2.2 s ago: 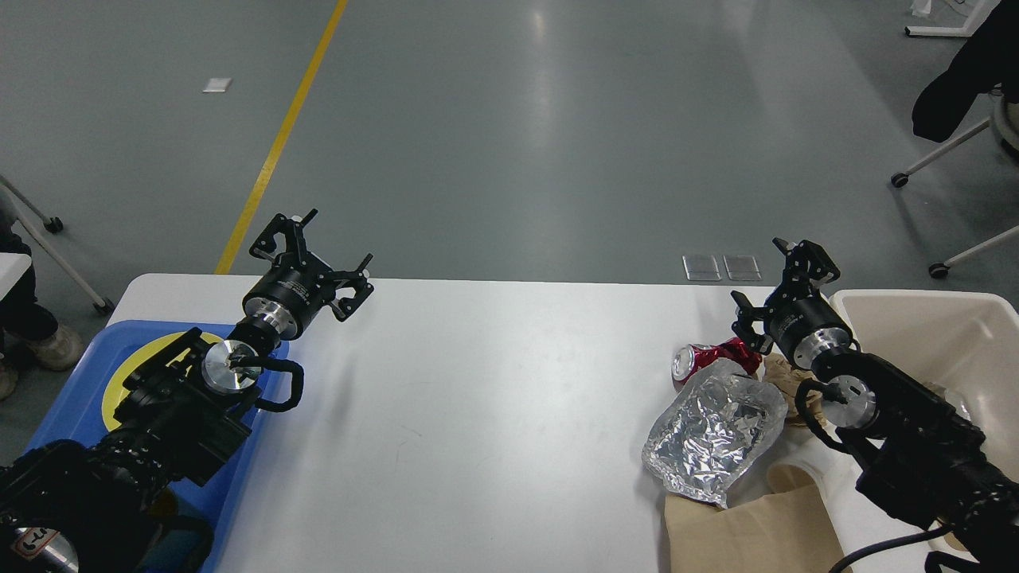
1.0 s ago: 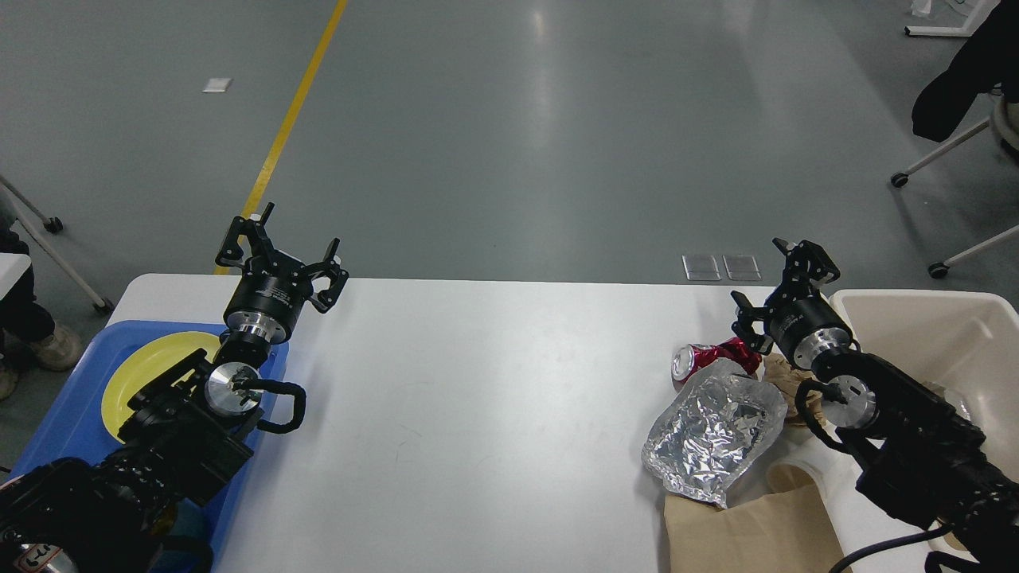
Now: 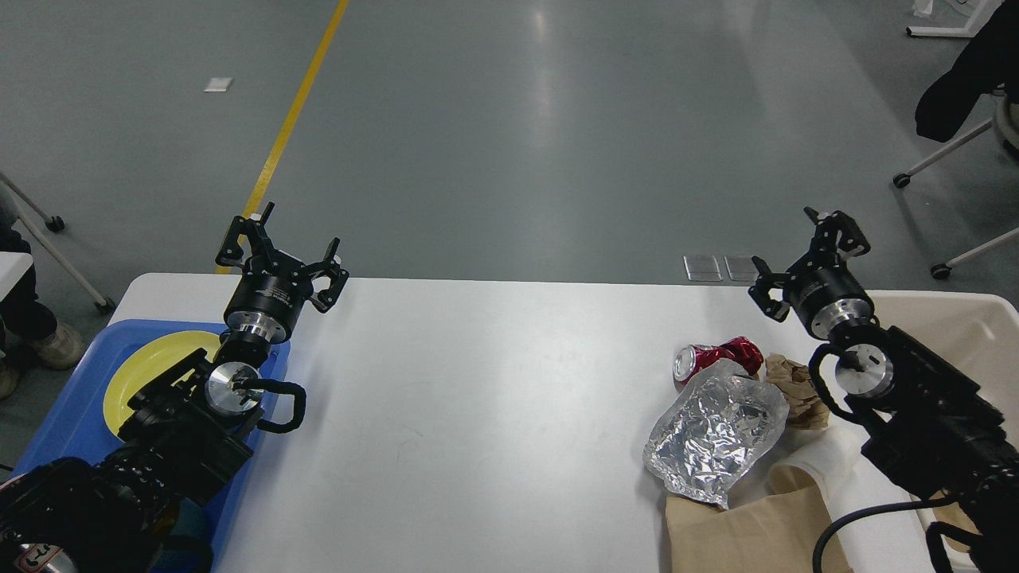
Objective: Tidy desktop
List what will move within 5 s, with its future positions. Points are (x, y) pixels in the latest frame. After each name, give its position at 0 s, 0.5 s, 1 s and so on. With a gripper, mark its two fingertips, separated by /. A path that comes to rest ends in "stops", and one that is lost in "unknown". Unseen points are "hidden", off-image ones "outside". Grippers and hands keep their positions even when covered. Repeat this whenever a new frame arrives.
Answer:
robot's right gripper: (794, 213)/(749, 260) (855, 182)/(799, 226) (853, 190)/(798, 234) (854, 206)/(800, 249) (874, 186)/(818, 230) (976, 173)/(953, 236) outside outside (1001, 92)/outside (878, 247)/(958, 252) (781, 376)/(844, 397)

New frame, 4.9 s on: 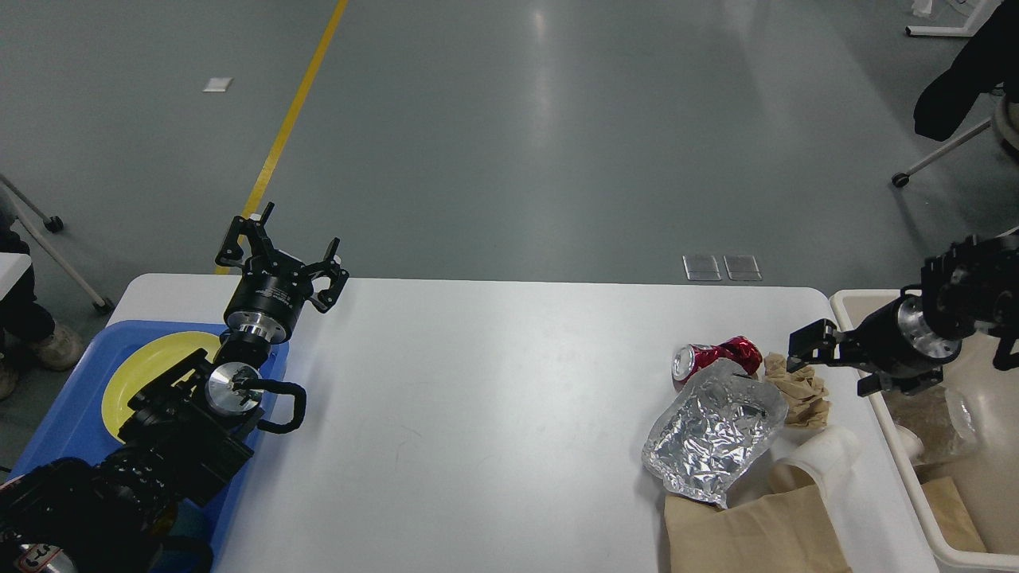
crumpled foil tray: (715, 431) (715, 431) (713, 431) (709, 423) (729, 375) (822, 248) (893, 261) (963, 274) (974, 305) (964, 375) (948, 404)
white paper cup: (815, 465) (815, 465) (831, 480) (834, 483) (826, 474) stops
robot's right gripper: (792, 361)/(857, 381) (740, 391)/(794, 420) (765, 421)/(794, 435) (761, 440)/(761, 440) (767, 378)/(767, 378) (908, 196)/(908, 196) outside outside outside outside (1017, 329)/outside

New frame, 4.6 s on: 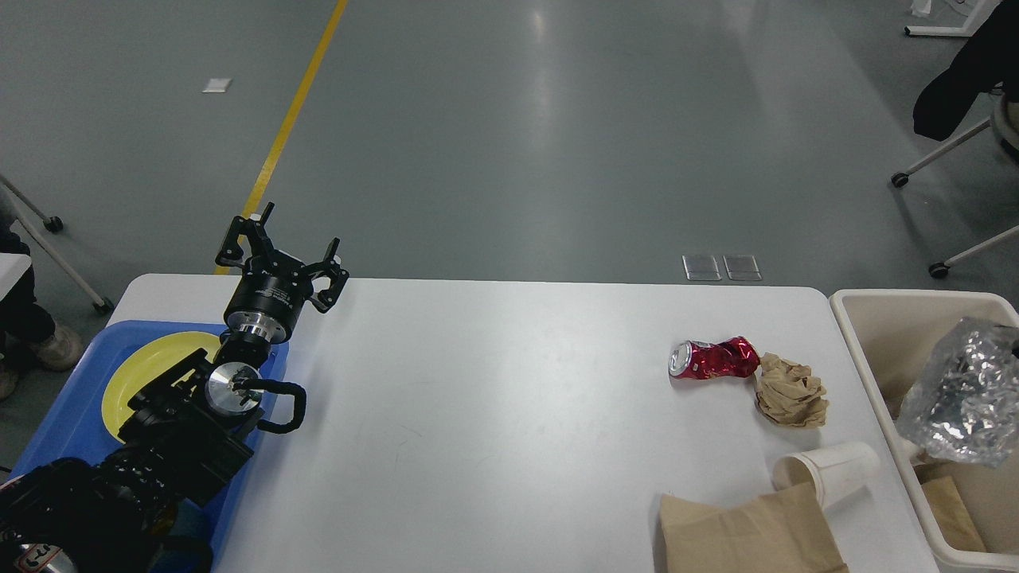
crumpled foil tray: (963, 392) (944, 408) (924, 424) (914, 433) stops
crumpled brown paper ball: (790, 392) (790, 392) (790, 392) (790, 392) (789, 392) (786, 397) (744, 411) (804, 393) hidden hidden hidden
robot's right gripper: outside (1009, 331)/outside (1009, 225)/outside (878, 297)/(962, 294) (800, 377)/(865, 378) (760, 387)/(819, 397) (735, 419)/(735, 419) (785, 390)/(785, 390) (988, 97)/(988, 97) outside outside

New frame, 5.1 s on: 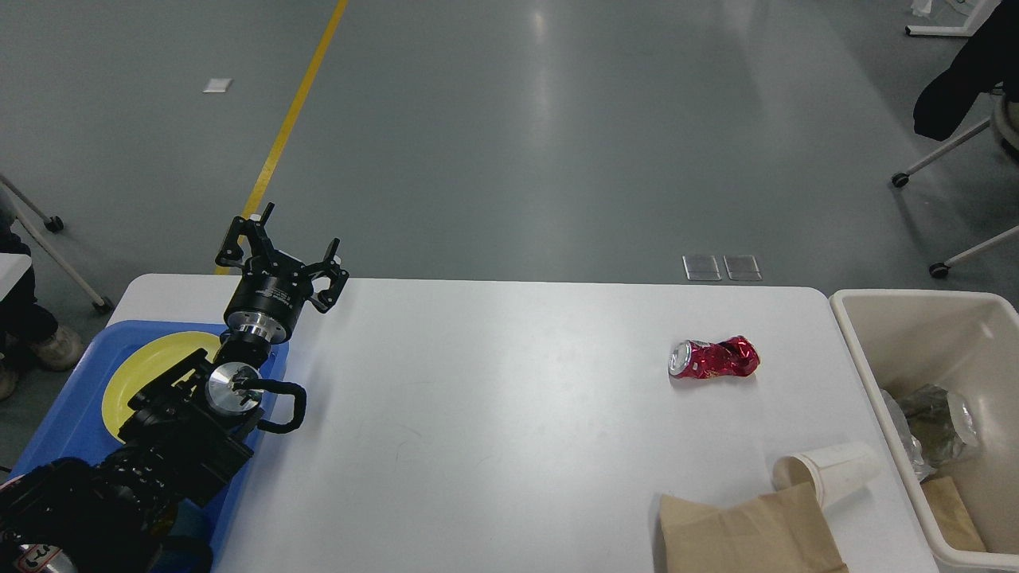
crumpled brown paper ball: hidden (994, 398) (897, 417) (895, 419) (895, 419) (895, 419) (895, 419) (895, 419) hidden hidden (895, 419)
white paper cup: (826, 474) (826, 474) (826, 474) (826, 474) (826, 474) (826, 474) (824, 473) (833, 462) (858, 441) (892, 419) hidden
robot's right gripper: outside (979, 378)/outside (975, 375)/outside (1016, 401)/outside outside (892, 477)/(924, 553) (805, 430)/(831, 492) (798, 431)/(821, 480) (776, 472)/(776, 472) (864, 425)/(864, 425) outside

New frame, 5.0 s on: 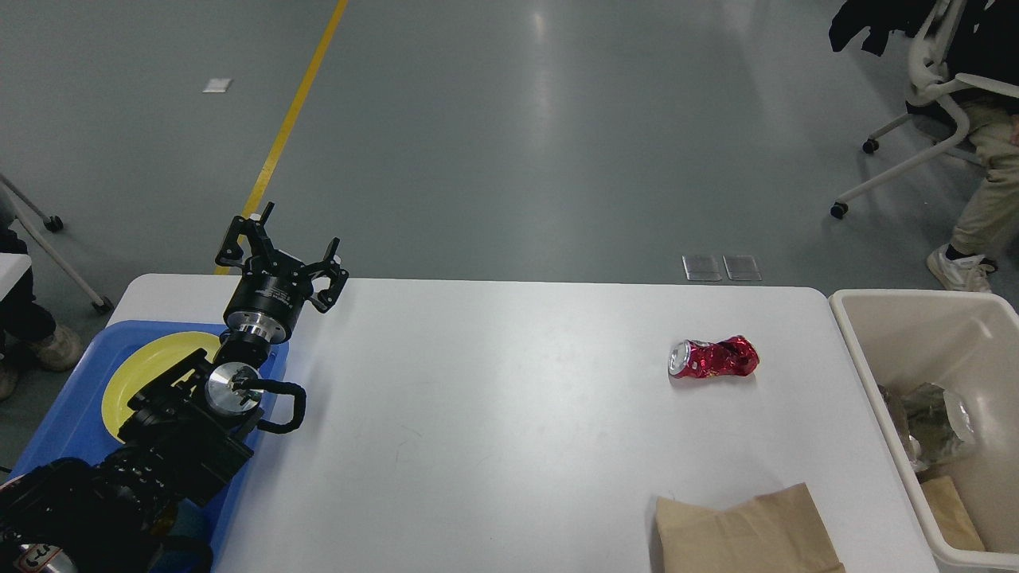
robot's right gripper: outside outside outside (1017, 349)/outside (995, 375)/outside outside outside (982, 482)/outside (897, 513)/(971, 540) (900, 540)/(977, 571) (843, 510)/(916, 534)

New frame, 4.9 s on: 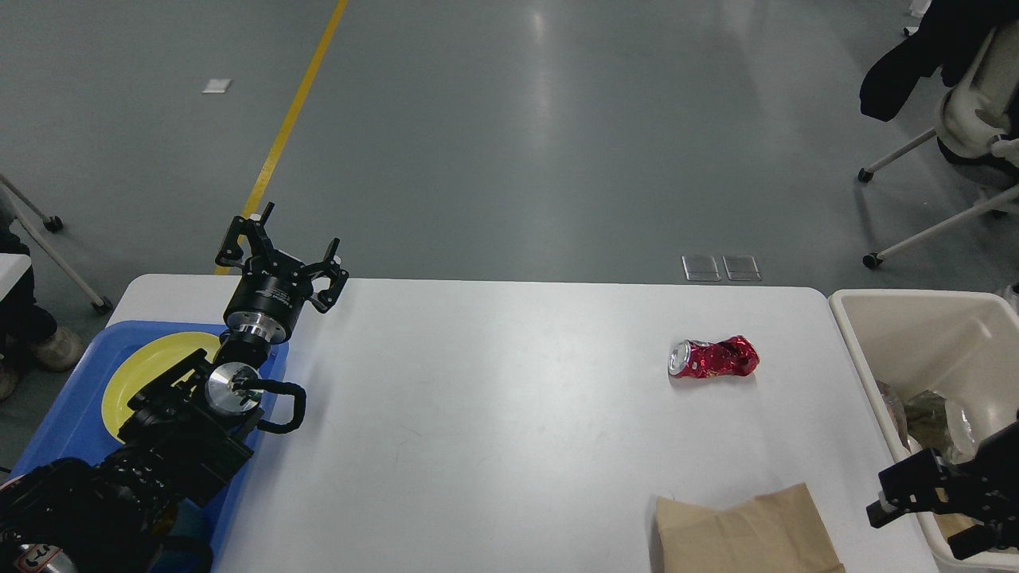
flat brown paper bag: (753, 544) (753, 544) (755, 543) (757, 534) (830, 420) (986, 178) (1016, 188) (1003, 294) (956, 434) (956, 475) (960, 479)
robot's right gripper: (860, 522)/(934, 548) (779, 511)/(845, 531) (788, 520)/(821, 533) (791, 523)/(791, 523) (870, 403)/(870, 403) outside outside outside (997, 359)/outside (962, 316)/outside (804, 177)/(849, 221)

